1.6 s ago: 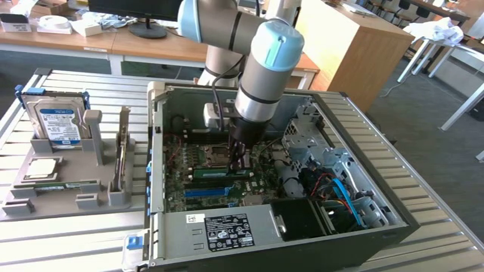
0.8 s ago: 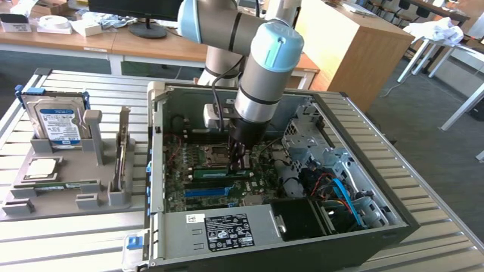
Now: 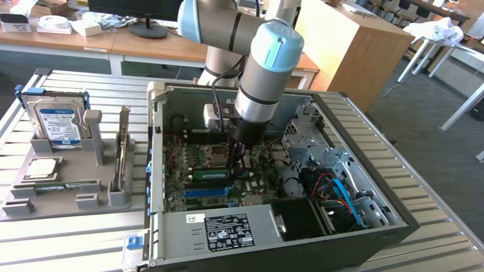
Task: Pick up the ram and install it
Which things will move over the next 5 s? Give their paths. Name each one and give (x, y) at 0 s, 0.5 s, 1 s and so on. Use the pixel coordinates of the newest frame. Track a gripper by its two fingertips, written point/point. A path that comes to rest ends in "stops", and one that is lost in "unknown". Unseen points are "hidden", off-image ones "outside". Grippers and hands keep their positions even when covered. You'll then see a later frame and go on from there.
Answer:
gripper: (230, 170)/(231, 176) (230, 168)/(232, 178) (230, 166)/(232, 175) (231, 162)/(234, 172) (232, 158)/(235, 168) (233, 155)/(236, 164) (235, 151)/(237, 160) (235, 148)/(238, 157) (236, 145)/(239, 155) stops

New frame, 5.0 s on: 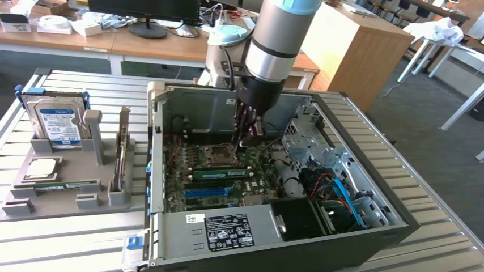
gripper: (237, 143)/(239, 152) (237, 142)/(240, 151) (238, 140)/(240, 149) (239, 137)/(241, 147) (239, 134)/(242, 144) (240, 131)/(243, 140) (241, 127)/(244, 136) stops

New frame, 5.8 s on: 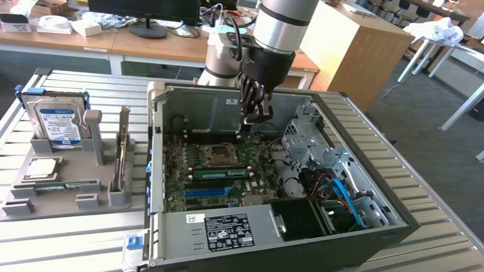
gripper: (243, 130)/(243, 130) (243, 130)/(243, 130) (243, 130)/(243, 130) (246, 130)/(246, 130) (249, 130)/(250, 130) (251, 130)/(251, 130) (253, 130)/(253, 130) (253, 131)/(253, 131) (254, 131)/(254, 131) stops

